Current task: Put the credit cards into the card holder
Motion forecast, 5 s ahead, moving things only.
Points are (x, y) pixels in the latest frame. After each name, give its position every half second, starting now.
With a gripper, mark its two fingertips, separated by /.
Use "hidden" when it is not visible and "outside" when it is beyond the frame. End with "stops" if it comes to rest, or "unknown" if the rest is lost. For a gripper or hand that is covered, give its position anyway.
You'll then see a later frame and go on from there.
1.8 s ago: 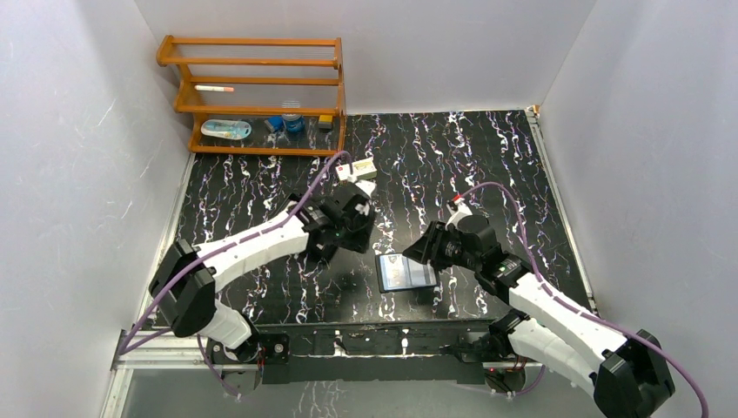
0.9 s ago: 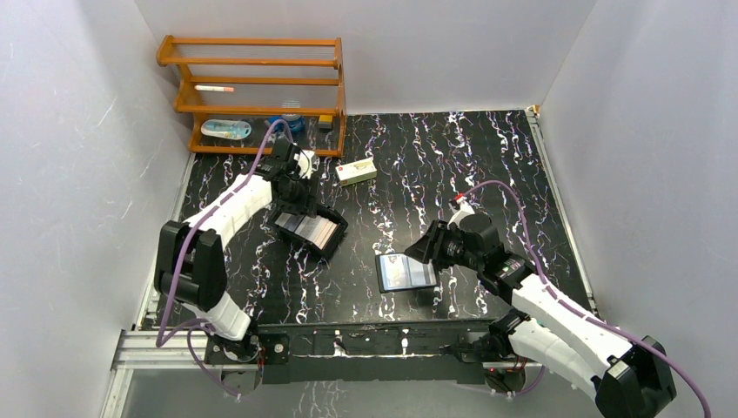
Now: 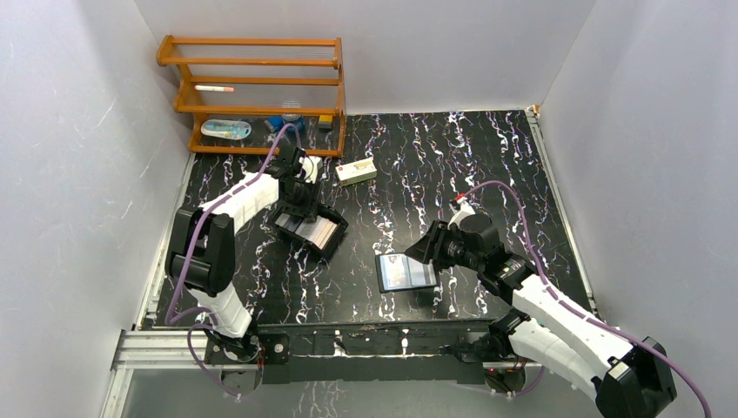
silver credit card: (294, 221) (294, 221) (296, 214) (313, 209) (346, 215) (374, 242) (385, 254) (390, 265) stops
robot's left gripper: (304, 217)/(315, 220) (306, 219)/(309, 220) (303, 213)/(304, 213) (298, 198)/(300, 198) (326, 195)/(328, 195) (358, 222)/(359, 222) (376, 239)/(377, 239) (382, 251)/(384, 251) (390, 252)/(391, 252) stops
robot's right gripper: (406, 251)/(416, 253) (406, 251)/(416, 253) (407, 250)/(417, 253) (417, 253)/(428, 257) (427, 257)/(440, 261) (420, 272)/(431, 276) (414, 275)/(423, 278) (423, 269)/(433, 272) stops

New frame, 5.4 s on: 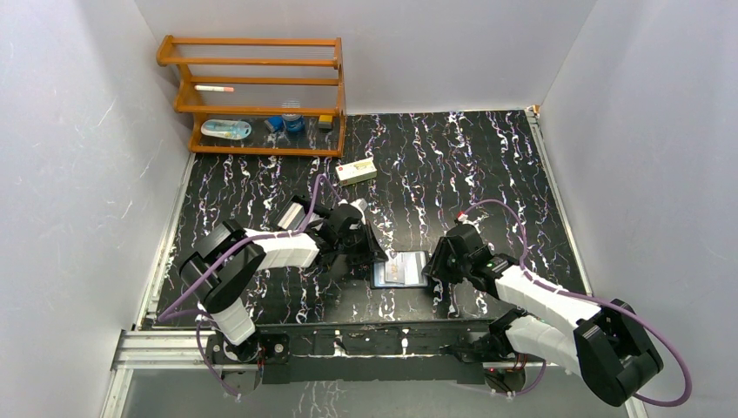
silver credit card: (394, 268) (396, 268) (398, 267) (400, 266) (403, 266) (406, 265) stops
robot's left gripper: (386, 258)/(388, 258) (388, 261)/(389, 260) (387, 255)/(388, 254) (390, 254)/(392, 253) (393, 257)/(401, 256) (395, 257)/(404, 257) (399, 257)/(408, 257) stops

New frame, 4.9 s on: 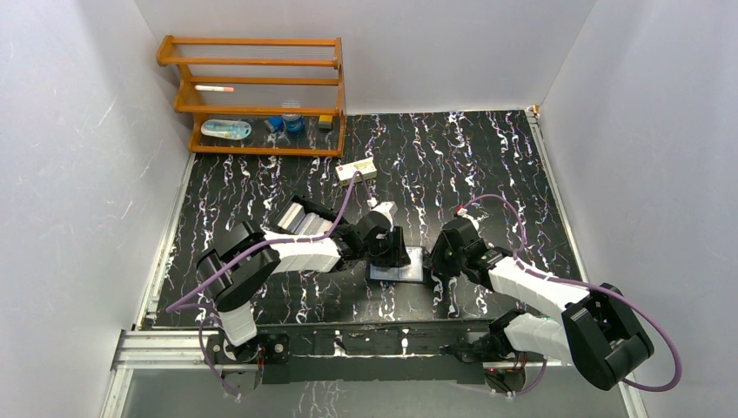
robot's left gripper: (397, 260)/(410, 261) (400, 261)/(413, 262) (401, 261)/(414, 262) (407, 258)/(419, 258) (409, 258)/(420, 258) (401, 260)/(413, 261) (375, 254)/(396, 257) (373, 257)/(395, 259) (379, 260)/(400, 262) (384, 261)/(404, 262) (371, 259)/(393, 261)

